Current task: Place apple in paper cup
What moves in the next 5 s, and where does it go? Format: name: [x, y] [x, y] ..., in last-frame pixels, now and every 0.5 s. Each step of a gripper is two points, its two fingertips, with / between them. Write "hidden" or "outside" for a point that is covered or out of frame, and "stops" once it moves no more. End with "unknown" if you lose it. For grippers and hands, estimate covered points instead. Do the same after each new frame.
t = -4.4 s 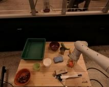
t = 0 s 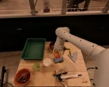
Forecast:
red apple: [57, 55] [56, 56] [55, 57] [54, 57] [52, 58] [51, 58] [50, 59] [49, 59] [49, 60] [48, 61] [48, 62]
robot's right gripper: [57, 57]/[56, 56] [56, 58]/[55, 57] [55, 59]/[54, 58] [54, 59]/[53, 59] [51, 60]/[51, 60] [50, 61]/[49, 61] [49, 61]/[48, 61] [52, 62]/[45, 61] [54, 62]/[42, 60] [54, 62]/[42, 61] [55, 63]/[42, 61]

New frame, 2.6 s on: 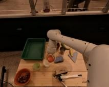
red apple: [50, 59] [50, 59] [49, 59] [49, 60] [48, 62] [48, 62] stops
robot's right gripper: [50, 61]/[49, 61] [49, 61]/[48, 61] [52, 62]/[44, 61] [54, 62]/[42, 60] [54, 63]/[42, 61] [55, 63]/[42, 61] [55, 62]/[42, 61] [55, 61]/[42, 60] stops

